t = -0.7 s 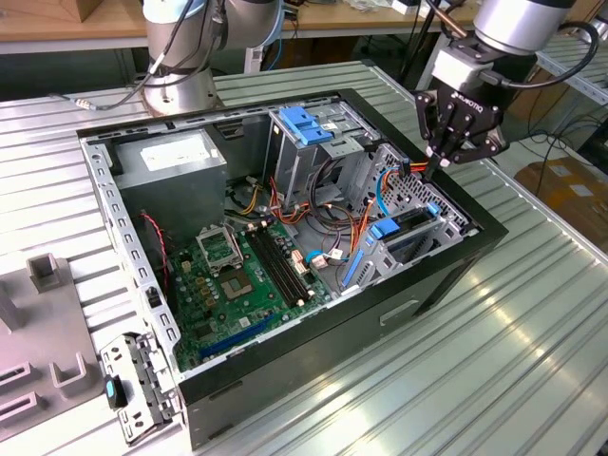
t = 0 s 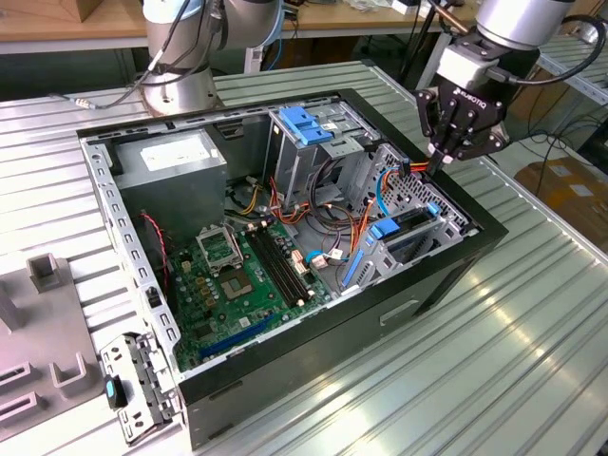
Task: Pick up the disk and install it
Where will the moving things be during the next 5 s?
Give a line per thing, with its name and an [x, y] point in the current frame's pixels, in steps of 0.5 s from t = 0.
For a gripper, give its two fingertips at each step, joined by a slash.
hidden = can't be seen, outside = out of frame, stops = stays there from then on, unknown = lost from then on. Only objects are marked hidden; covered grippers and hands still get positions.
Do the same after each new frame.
gripper: [434, 169]/[435, 169] [438, 165]/[438, 165] [439, 165]/[439, 165] [438, 165]/[439, 165] [438, 165]/[439, 165] [439, 163]/[440, 163] [438, 161]/[439, 161] [438, 160]/[438, 160] [432, 158]/[442, 161] stops

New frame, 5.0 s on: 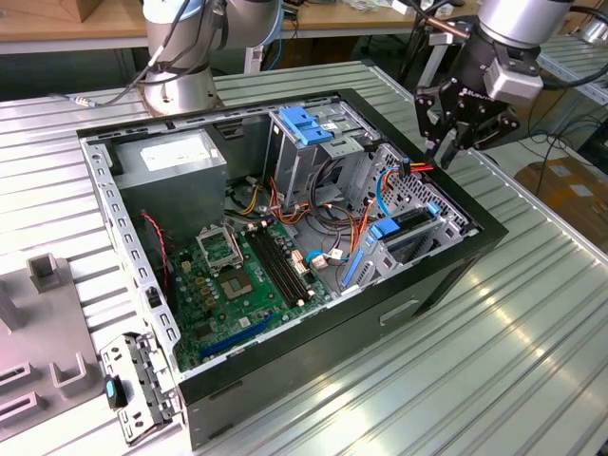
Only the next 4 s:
gripper: [430, 158]/[444, 161] [428, 160]/[443, 163] [427, 162]/[442, 165] [432, 162]/[437, 163] [433, 161]/[438, 162] [434, 160]/[439, 161] [431, 161]/[436, 162] [426, 163]/[431, 164] [427, 164]/[432, 165]

